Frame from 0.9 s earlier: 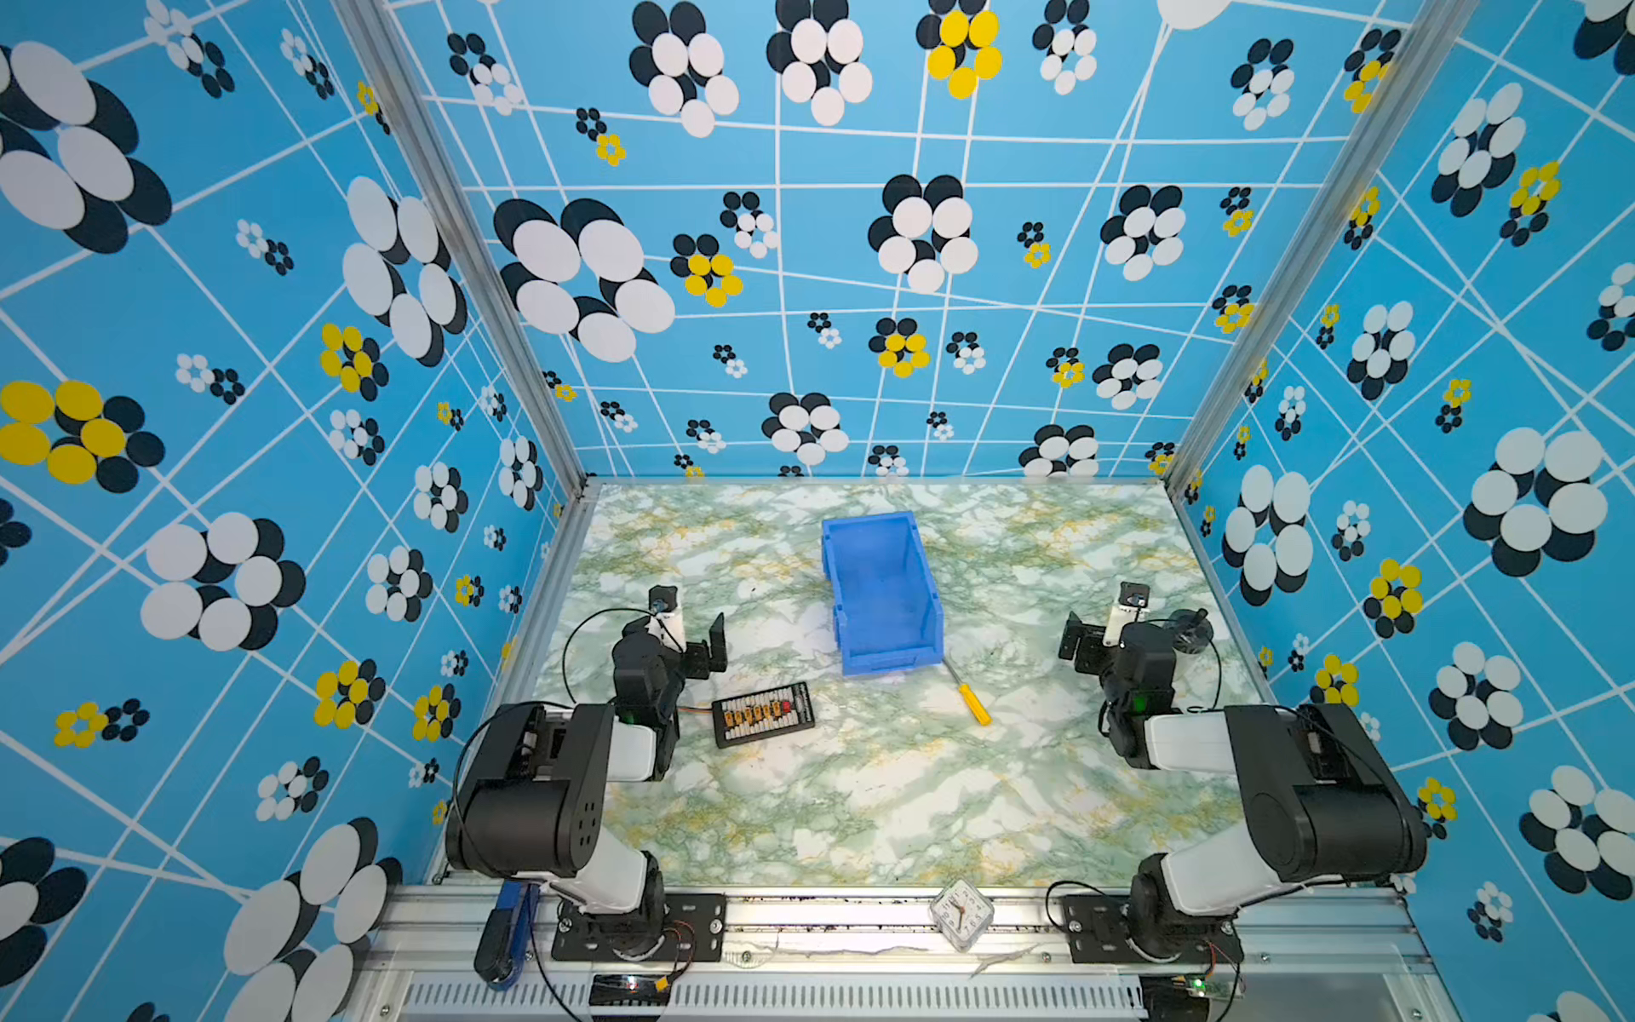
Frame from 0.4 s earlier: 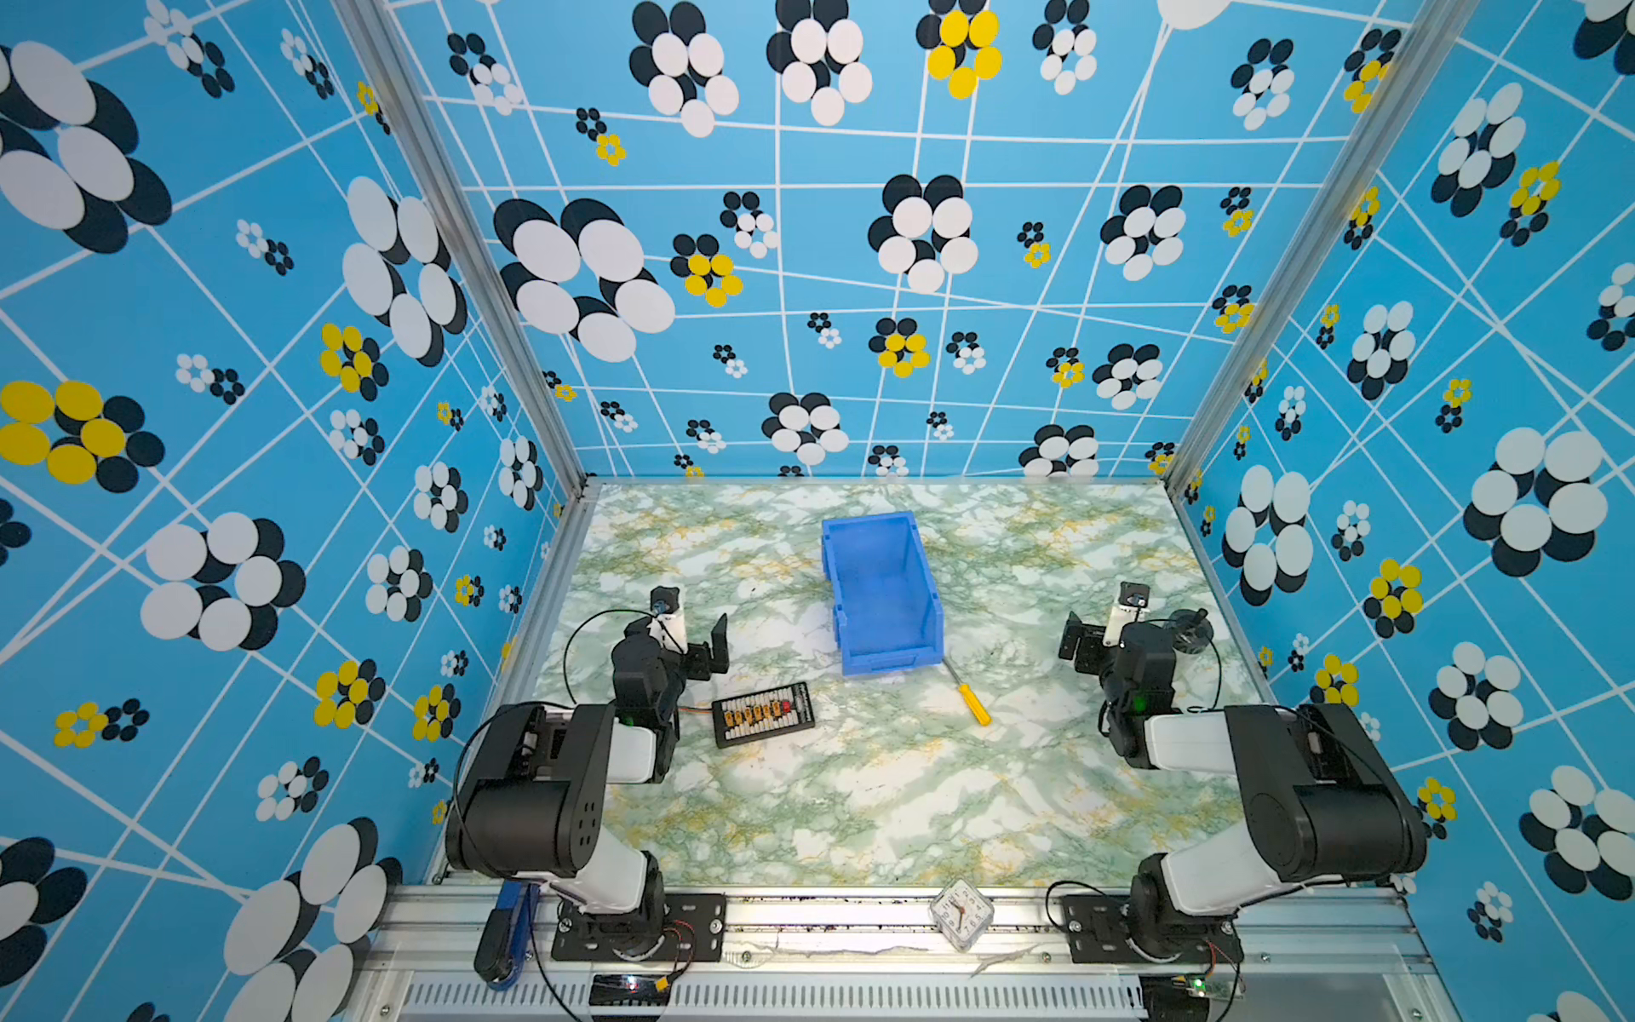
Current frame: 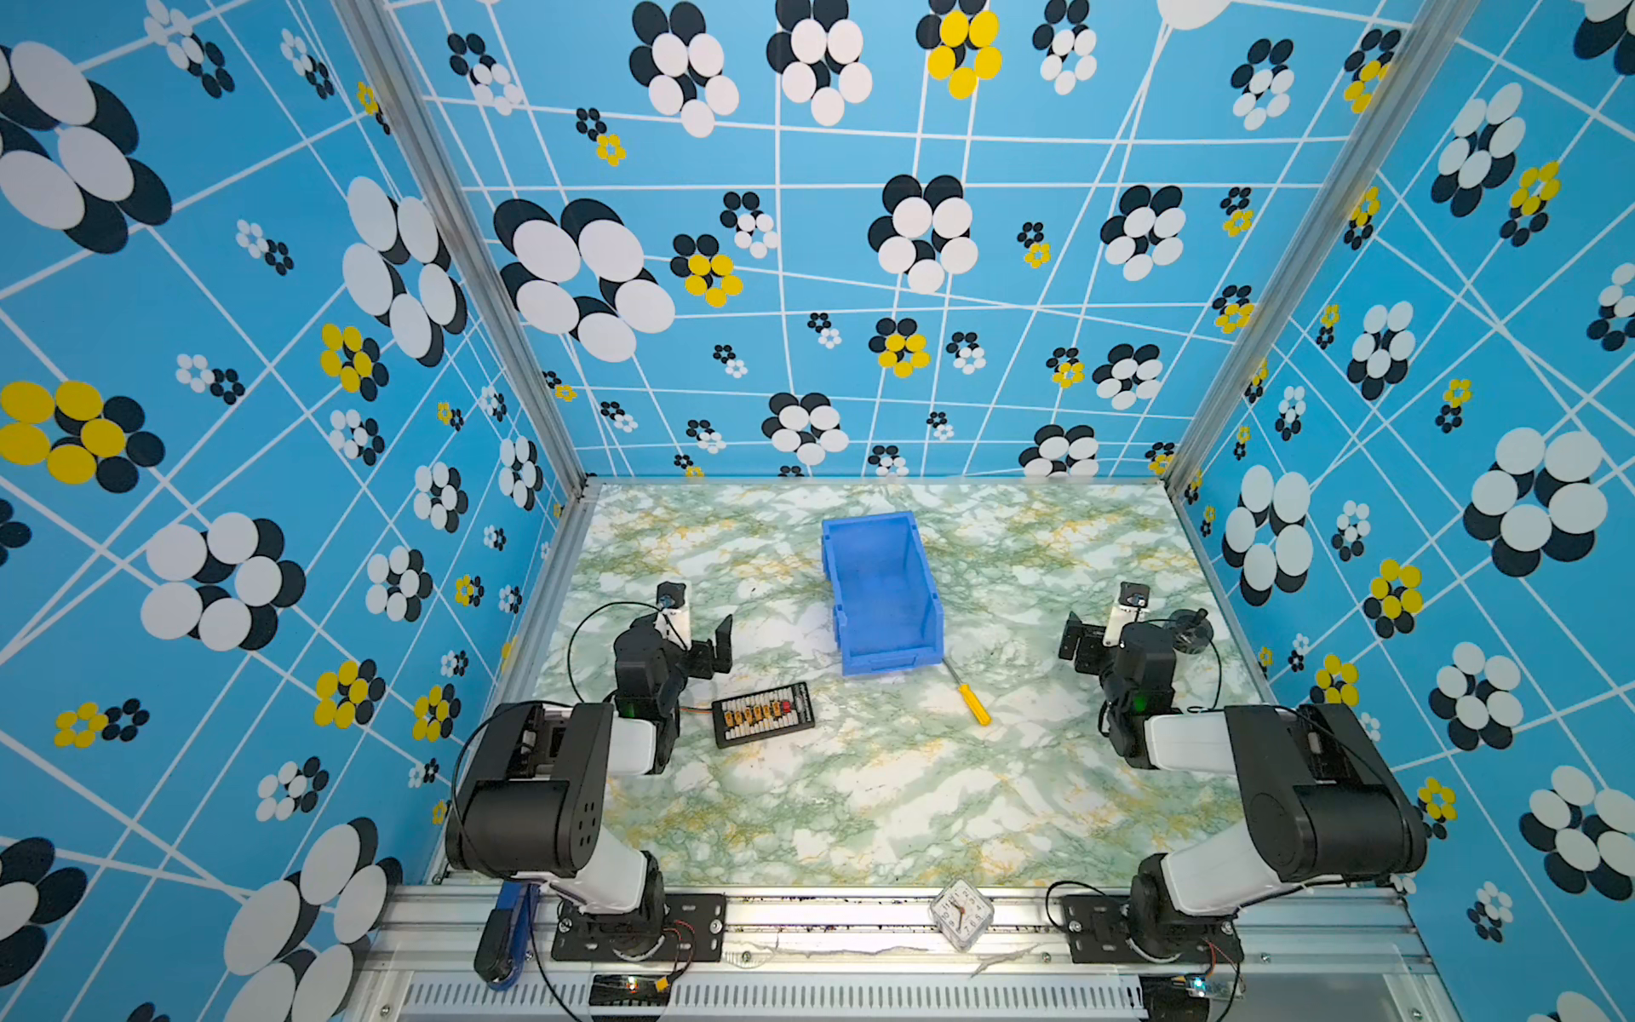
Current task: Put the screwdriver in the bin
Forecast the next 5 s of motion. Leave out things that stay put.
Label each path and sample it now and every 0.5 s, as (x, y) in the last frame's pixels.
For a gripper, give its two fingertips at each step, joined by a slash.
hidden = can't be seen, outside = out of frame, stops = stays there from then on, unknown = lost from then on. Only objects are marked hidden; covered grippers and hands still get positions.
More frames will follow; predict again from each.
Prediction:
left gripper: (672, 588)/(728, 618) (676, 583)/(732, 618) (700, 534)/(747, 592) (732, 480)/(771, 552) (740, 472)/(778, 548) stops
right gripper: (1134, 588)/(1068, 618) (1141, 586)/(1074, 616) (1175, 544)/(1098, 583) (1105, 558)/(1045, 618) (1056, 584)/(1013, 645) (1018, 609)/(991, 665) (981, 634)/(970, 686) (971, 639)/(964, 690) (977, 627)/(971, 680) (984, 569)/(973, 626) (945, 549)/(937, 609)

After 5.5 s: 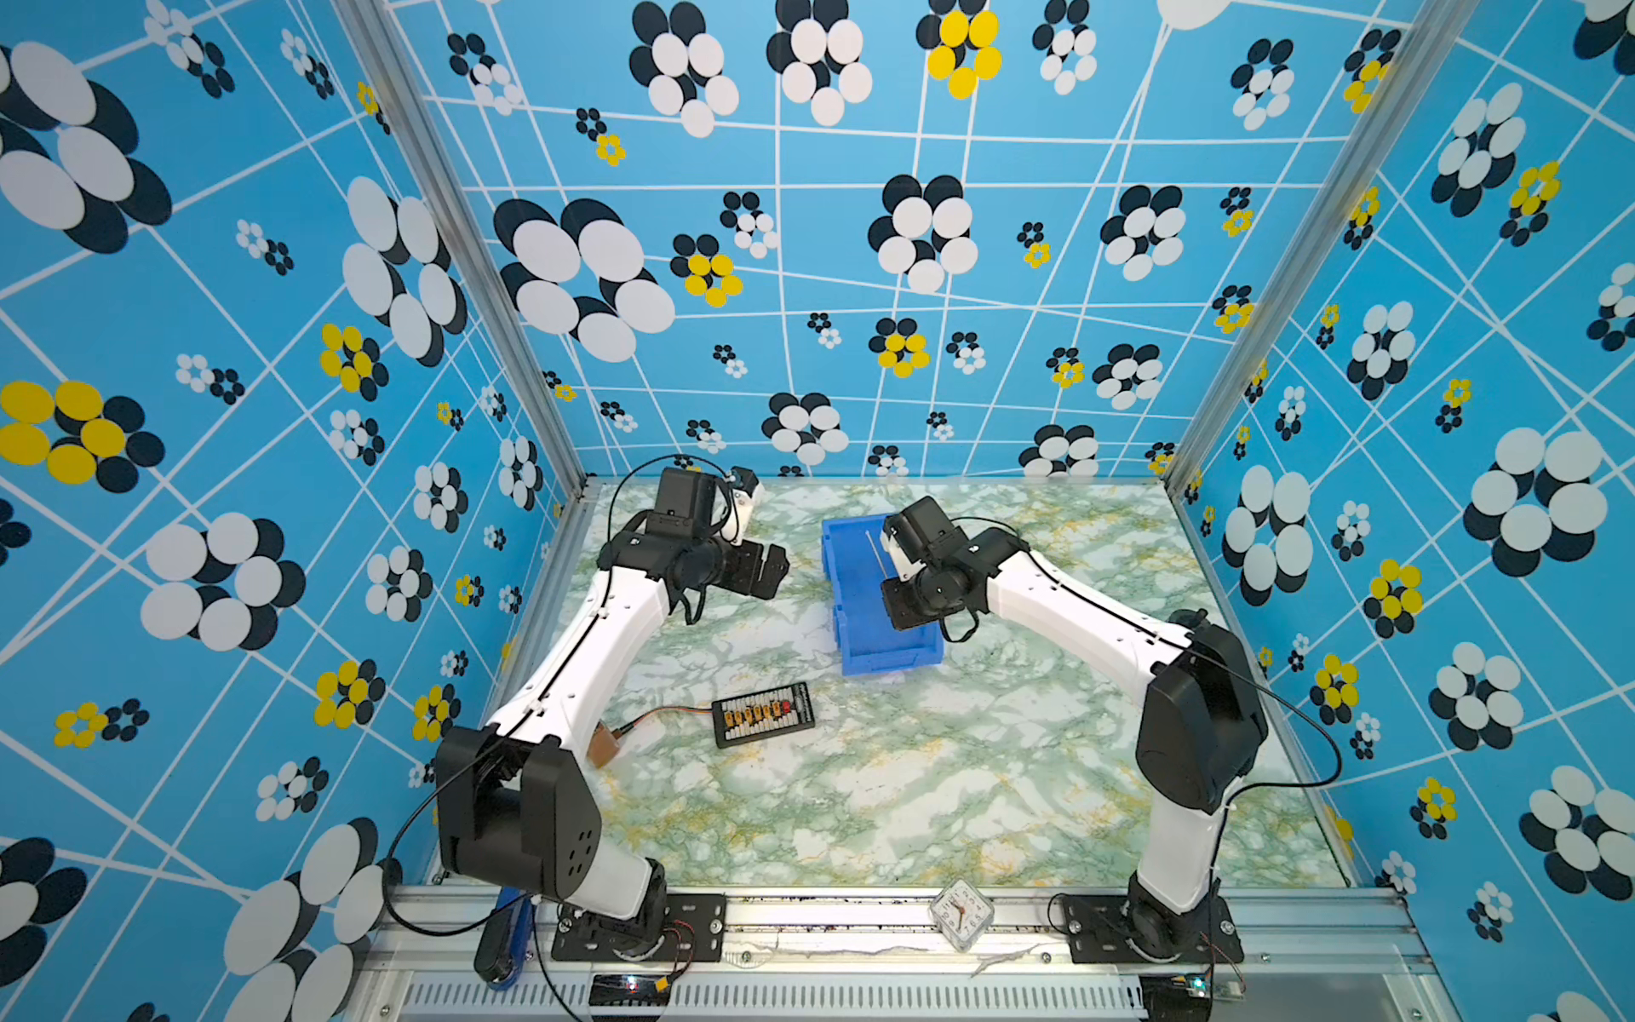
left gripper: (746, 475)/(782, 554) (746, 473)/(784, 554) (746, 473)/(784, 554) (748, 476)/(784, 558) (749, 478)/(786, 560) (730, 472)/(770, 549) (656, 484)/(708, 549) (651, 552)/(710, 609) (647, 581)/(708, 618) stops
right gripper: (894, 542)/(892, 603) (876, 544)/(874, 606) (861, 547)/(861, 608) (857, 554)/(859, 617) (854, 549)/(858, 615) (884, 491)/(872, 566) (989, 469)/(943, 546) (1035, 522)/(991, 590) (1087, 543)/(1034, 600) (1131, 573)/(1066, 615) (1127, 584)/(1061, 618)

